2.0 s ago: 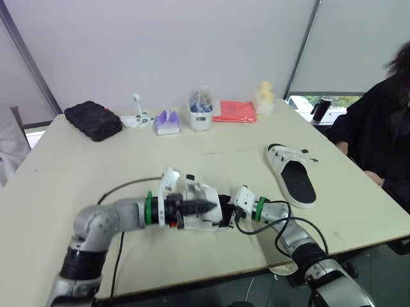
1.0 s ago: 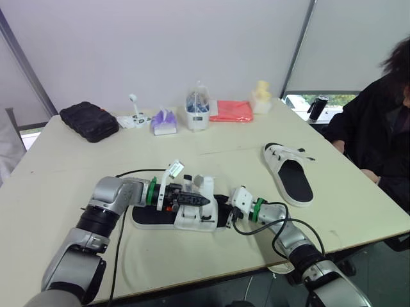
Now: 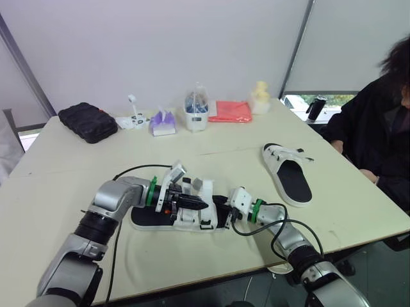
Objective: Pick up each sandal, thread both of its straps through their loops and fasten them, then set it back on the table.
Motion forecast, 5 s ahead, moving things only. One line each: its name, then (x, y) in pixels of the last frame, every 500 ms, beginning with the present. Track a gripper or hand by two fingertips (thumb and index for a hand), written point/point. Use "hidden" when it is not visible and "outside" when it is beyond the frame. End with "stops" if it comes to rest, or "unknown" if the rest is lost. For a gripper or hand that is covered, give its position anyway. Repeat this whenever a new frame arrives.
left gripper: (209, 205)/(207, 207) (211, 209)/(209, 210) (211, 200)/(208, 201) (209, 214)/(207, 214) (214, 209)/(207, 203) (220, 212)/(209, 201) (221, 204)/(216, 203) (218, 203)/(215, 205) (215, 205)/(212, 207) (214, 207)/(212, 208) (215, 212)/(213, 211)
hand on the left: (342, 149)/(341, 154) (342, 149)/(341, 154) (341, 148)/(340, 153) (341, 148)/(340, 153) (341, 148)/(340, 153) (341, 148)/(340, 153) (388, 107)/(385, 101) outside outside outside outside

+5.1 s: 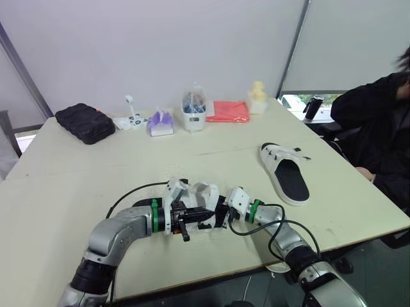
left gripper: (215, 213)/(213, 212) (212, 208)/(206, 206) (209, 212)/(201, 209) (209, 217)/(198, 212) (209, 226)/(198, 216) (211, 231)/(203, 218) (214, 235)/(208, 220) (214, 234)/(210, 221) (207, 234)/(205, 230) (198, 260)/(198, 257) (209, 218)/(206, 218)
hand on the left: outside (409, 100)/(406, 83) (398, 97)/(408, 97) (395, 93)/(408, 99) (397, 90)/(408, 97) (396, 90)/(408, 96) (394, 89)/(408, 95) (393, 88)/(407, 95) (393, 87)/(407, 95) (391, 86)/(406, 96) (391, 89)/(406, 98)

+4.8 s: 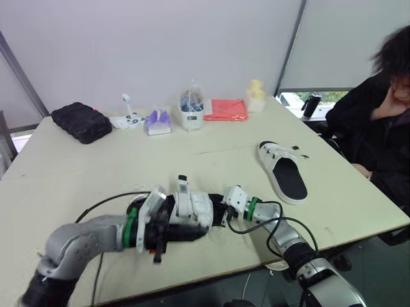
white sandal with black insole: (177, 211) (175, 212) (175, 212) (175, 212) (175, 212) (175, 212) (174, 211) (182, 209) (193, 206) (193, 179) (189, 154)
left gripper: (208, 230)/(206, 228) (209, 200)/(207, 202) (208, 189)/(203, 181) (208, 186)/(202, 178) (207, 185)/(203, 181) (203, 184)/(199, 180) (187, 177)/(174, 166) (192, 186)/(182, 179) (202, 199)/(198, 199) (202, 166)/(203, 169) (198, 130)/(202, 136)
right gripper: (208, 197)/(209, 205) (206, 197)/(207, 205) (205, 197)/(206, 205) (205, 197)/(206, 205) (205, 197)/(207, 205) (205, 197)/(207, 205) (205, 196)/(206, 204) (229, 195)/(231, 200) (260, 192)/(262, 195) (263, 178)/(265, 181) (259, 166)/(260, 168)
hand on the left: (391, 87)/(406, 97) (391, 93)/(406, 100) (390, 93)/(406, 101) (390, 94)/(406, 102) (391, 95)/(407, 103) (390, 96)/(407, 104) (389, 93)/(405, 101) outside outside outside outside
hand on the right: (357, 165)/(351, 164) (355, 165)/(349, 164) (354, 165)/(349, 164) (355, 165)/(349, 164) (355, 166)/(349, 165) (355, 166)/(350, 165) (355, 164)/(349, 163) (373, 166)/(367, 165) (395, 169)/(389, 168) stops

